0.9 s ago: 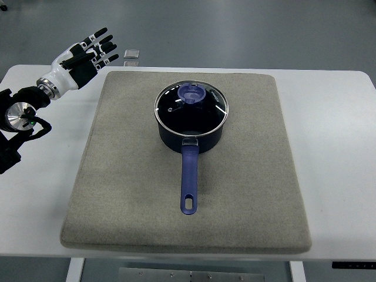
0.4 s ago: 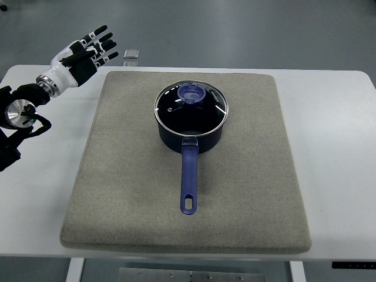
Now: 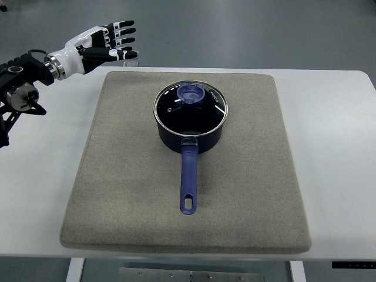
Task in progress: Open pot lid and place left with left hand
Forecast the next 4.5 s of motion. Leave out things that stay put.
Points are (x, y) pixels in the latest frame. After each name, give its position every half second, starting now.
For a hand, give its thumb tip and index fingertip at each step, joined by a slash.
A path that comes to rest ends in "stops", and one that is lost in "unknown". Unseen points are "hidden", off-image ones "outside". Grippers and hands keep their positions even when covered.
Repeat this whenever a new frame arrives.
glass pot lid with blue knob: (191, 108) (191, 108) (191, 108) (191, 108) (190, 109) (180, 102) (153, 76) (125, 97) (119, 113) (122, 117)
white and black robot hand: (137, 55)/(133, 22) (158, 71)/(189, 27) (168, 91)/(206, 63) (175, 103)/(211, 87) (178, 106)/(208, 95) (173, 99)/(197, 88) (151, 73)/(169, 62) (123, 95)/(139, 83) (115, 104)/(136, 74) (116, 61)/(121, 27)

